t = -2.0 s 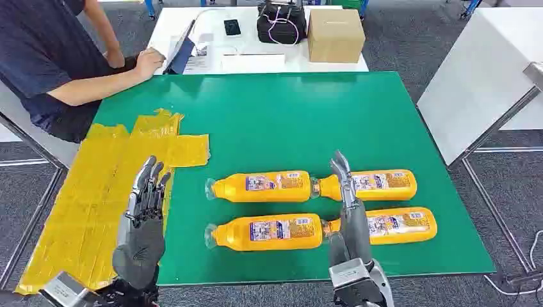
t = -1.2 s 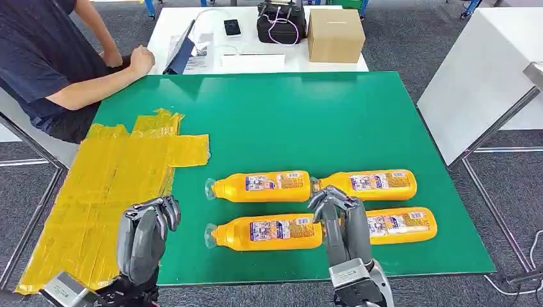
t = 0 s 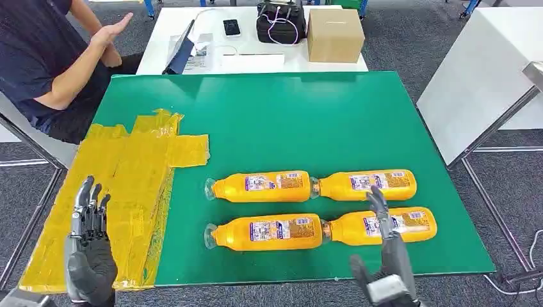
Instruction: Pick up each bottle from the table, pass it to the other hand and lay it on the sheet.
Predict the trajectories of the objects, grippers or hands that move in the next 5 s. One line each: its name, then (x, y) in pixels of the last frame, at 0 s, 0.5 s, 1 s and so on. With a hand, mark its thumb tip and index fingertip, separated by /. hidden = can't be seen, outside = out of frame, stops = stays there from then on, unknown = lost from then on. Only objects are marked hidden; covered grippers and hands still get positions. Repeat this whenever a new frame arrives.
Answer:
orange detergent bottle: (265, 233) (265, 233) (265, 233) (265, 233) (265, 233) (264, 236) (265, 235) (266, 207) (261, 192) (238, 188) (206, 186)
left robot hand: (75, 256)/(90, 177) (94, 244)/(119, 179) (100, 238)/(127, 178) (104, 236)/(130, 173) (107, 235)/(133, 168) (108, 229)/(137, 162) (110, 224)/(138, 165) (105, 232)/(116, 188) (125, 240)/(117, 196) (142, 239)/(124, 190) (144, 230)/(126, 181)
right robot hand: (355, 258)/(370, 194) (312, 259)/(318, 199) (297, 253)/(298, 199) (285, 250)/(286, 201) (273, 248)/(273, 204) (276, 253)/(266, 218) (276, 252)/(266, 216) (272, 242)/(278, 199) (265, 234)/(277, 188) (250, 228)/(257, 181) (230, 221)/(229, 174)
human hand on the left: (109, 27)/(132, 14) (102, 29)/(124, 15) (110, 49)/(126, 44) (111, 69)/(122, 69) (109, 87)/(117, 92) (102, 98)/(110, 103) (97, 111)/(102, 118) (94, 110)/(98, 118) stops
human hand on the right: (103, 59)/(115, 66) (103, 59)/(116, 66) (83, 31)/(83, 41) (95, 33)/(100, 37) (117, 44)/(132, 41) (112, 49)/(126, 51) (126, 70)/(139, 73) (126, 65)/(138, 71) stops

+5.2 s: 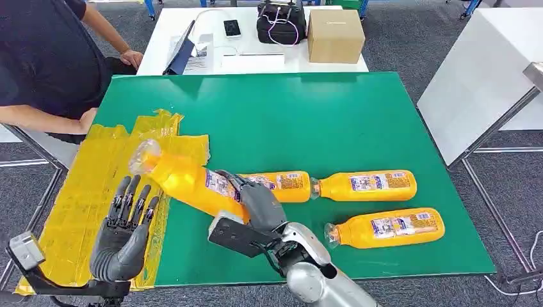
orange detergent bottle: (193, 185) (166, 185) (142, 187) (141, 190) (137, 194) (132, 205) (154, 223) (163, 225) (172, 227) stops
left robot hand: (145, 227)/(127, 177) (156, 214)/(140, 168) (167, 203)/(152, 158) (168, 201)/(152, 162) (168, 200)/(149, 164) (166, 209)/(144, 169) (171, 242)/(178, 200) (176, 241)/(187, 201) (181, 240)/(195, 201) (150, 225)/(176, 182) (110, 205)/(150, 159)
right robot hand: (222, 219)/(218, 171) (202, 220)/(193, 173) (185, 226)/(174, 176) (182, 228)/(170, 176) (190, 226)/(182, 173) (237, 205)/(254, 156) (270, 191)/(286, 144) (269, 195)/(281, 154) (267, 200)/(277, 163) (271, 204)/(280, 169) (276, 209)/(285, 173)
human hand on the left: (92, 109)/(96, 116) (92, 110)/(96, 117) (92, 110)/(95, 117) (92, 110)/(95, 117) (92, 110)/(95, 117) (92, 110)/(95, 117) (92, 109)/(96, 116) (93, 105)/(99, 109) (93, 101)/(102, 103) (107, 138)/(108, 152) (124, 186)/(115, 215)

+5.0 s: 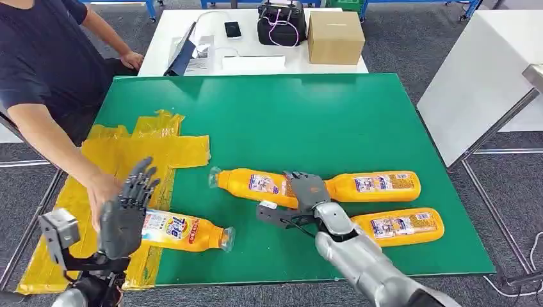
orange detergent bottle: (171, 231) (138, 196) (116, 142) (146, 81) (153, 70) (161, 59) (168, 50) stops
orange detergent bottle: (263, 187) (241, 132) (201, 153) (168, 156) (154, 168) (141, 180) (131, 190) (129, 215) (134, 243) (137, 251) (139, 254)
left robot hand: (110, 205)/(150, 159) (96, 206)/(98, 156) (140, 206)/(108, 151) (172, 200)/(138, 153) (176, 199)/(148, 157) (181, 199)/(158, 161) (187, 198)/(166, 163) (150, 232)/(138, 189) (143, 262)/(138, 217) (136, 252)/(113, 208) (126, 233)/(80, 190)
right robot hand: (276, 209)/(285, 173) (262, 181)/(274, 135) (239, 194)/(239, 147) (210, 201)/(209, 148) (200, 211)/(196, 156) (190, 222)/(183, 164) (190, 232)/(187, 172) (262, 221)/(279, 162) (311, 216)/(339, 154) (351, 240)/(379, 180) (392, 270)/(417, 214)
human hand on the left: (124, 186)/(115, 215) (94, 168)/(88, 194) (99, 135)/(97, 155) (135, 91)/(144, 102) (138, 85)/(155, 94) (142, 80)/(167, 86) (144, 75)/(176, 73) (143, 68)/(174, 65) (88, 38)/(126, 31) (74, 31)/(108, 20) (72, 30)/(99, 17)

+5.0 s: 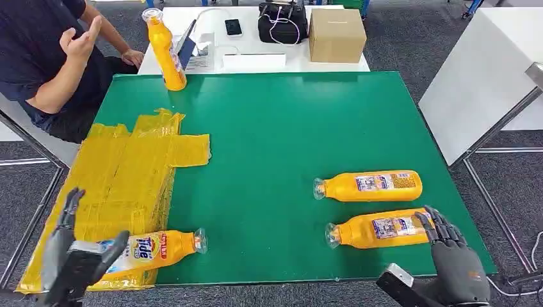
orange detergent bottle: (139, 254) (139, 254) (123, 204) (111, 141) (121, 53) (148, 56) (150, 58) (150, 56) stops
orange detergent bottle: (386, 228) (386, 228) (386, 228) (389, 227) (399, 224) (396, 222) (371, 216) (344, 202) (301, 165) (249, 148) (215, 165)
left robot hand: (126, 233)/(80, 190) (42, 231)/(49, 176) (48, 228)/(48, 173) (46, 224)/(46, 167) (21, 217)/(40, 155) (22, 215)/(44, 152) (22, 214)/(52, 151) (31, 226)/(65, 161) (121, 220)/(129, 153) (206, 216)/(188, 144) (211, 209)/(185, 154)
right robot hand: (392, 270)/(417, 214) (411, 258)/(436, 216) (400, 250)/(420, 211) (392, 245)/(407, 207) (397, 247)/(409, 207) (391, 241)/(407, 207) (375, 236)/(387, 207) (350, 235)/(369, 204) (297, 206)/(331, 178) (250, 193)/(281, 161) (228, 209)/(247, 171)
human hand on the left: (72, 30)/(99, 17) (106, 174)/(114, 193) (96, 157)/(105, 182) (94, 129)/(105, 154) (126, 71)/(138, 84) (141, 68)/(153, 81) (124, 48)/(140, 61) (130, 50)/(140, 59) (129, 51)/(140, 59) stops

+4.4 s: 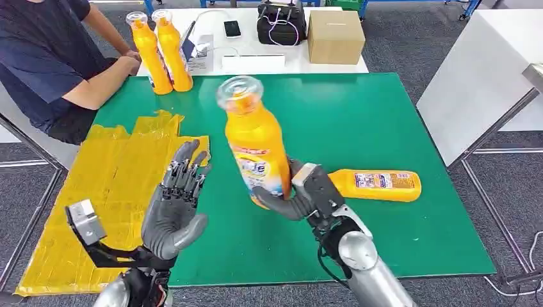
orange detergent bottle: (256, 145) (222, 162) (187, 178) (179, 184) (171, 191) (163, 199) (153, 215) (146, 227) (148, 219) (151, 205) (150, 212)
left robot hand: (204, 217)/(188, 142) (210, 211)/(185, 152) (215, 204)/(182, 161) (202, 210)/(179, 166) (190, 215)/(175, 170) (179, 221)/(172, 176) (176, 230)/(170, 187) (175, 237)/(169, 192) (182, 233)/(167, 175) (180, 225)/(158, 166) (161, 219)/(155, 165)
right robot hand: (255, 190)/(288, 159) (232, 206)/(254, 169) (210, 222)/(221, 179) (237, 217)/(250, 174) (263, 213)/(279, 170) (293, 206)/(310, 164) (330, 193)/(349, 155) (364, 185)/(384, 152) (378, 197)/(397, 171) (377, 197)/(397, 169) (371, 195)/(389, 166)
human hand on the left: (130, 54)/(140, 61) (127, 54)/(139, 59) (124, 53)/(137, 57) (127, 53)/(139, 57) (129, 52)/(141, 57) (132, 52)/(143, 57) (132, 53)/(143, 58) (132, 53)/(143, 58) (132, 53)/(143, 58) (131, 51)/(142, 58) (128, 74)/(140, 88)

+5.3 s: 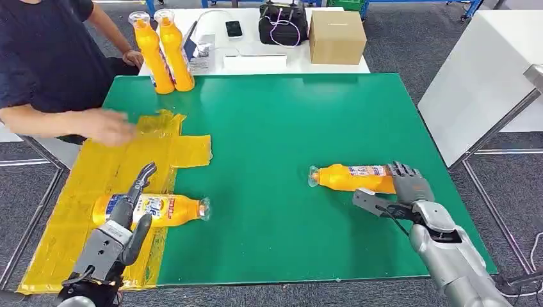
orange detergent bottle: (175, 51) (176, 54) (172, 62) (171, 61) (171, 56) stops
orange detergent bottle: (152, 53) (153, 57) (149, 64) (148, 64) (148, 58) stops
orange detergent bottle: (150, 209) (148, 197) (92, 95) (117, 73) (125, 65) stops
orange detergent bottle: (364, 179) (358, 181) (351, 183) (338, 179) (320, 166) (278, 158) (223, 167) (186, 175) (172, 184) (157, 195) (139, 210)
left robot hand: (149, 215)/(154, 165) (148, 208)/(156, 156) (144, 208)/(156, 153) (128, 206)/(147, 153) (104, 212)/(139, 164) (146, 204)/(169, 161) (185, 205)/(176, 161) (207, 203)/(182, 157) (198, 204)/(182, 157) (179, 215)/(172, 173) (161, 229)/(157, 190)
right robot hand: (370, 194)/(388, 165) (367, 197)/(381, 169) (360, 199)/(374, 172) (346, 201)/(362, 178) (319, 212)/(347, 190) (280, 208)/(305, 181) (245, 216)/(259, 179) (219, 223)/(225, 181) (227, 224)/(236, 182) (266, 216)/(283, 174) (318, 204)/(334, 164)
human hand on the left: (126, 116)/(137, 132) (127, 175)/(116, 202) (102, 115)/(115, 131) (115, 90)/(129, 103) (101, 61)/(116, 68) (113, 49)/(125, 53) (117, 58)/(128, 62) (119, 63)/(131, 67) stops
human hand on the right: (126, 61)/(139, 68) (127, 64)/(140, 71) (123, 72)/(136, 80) (124, 71)/(135, 79) (123, 64)/(136, 70) (125, 61)/(137, 67) stops

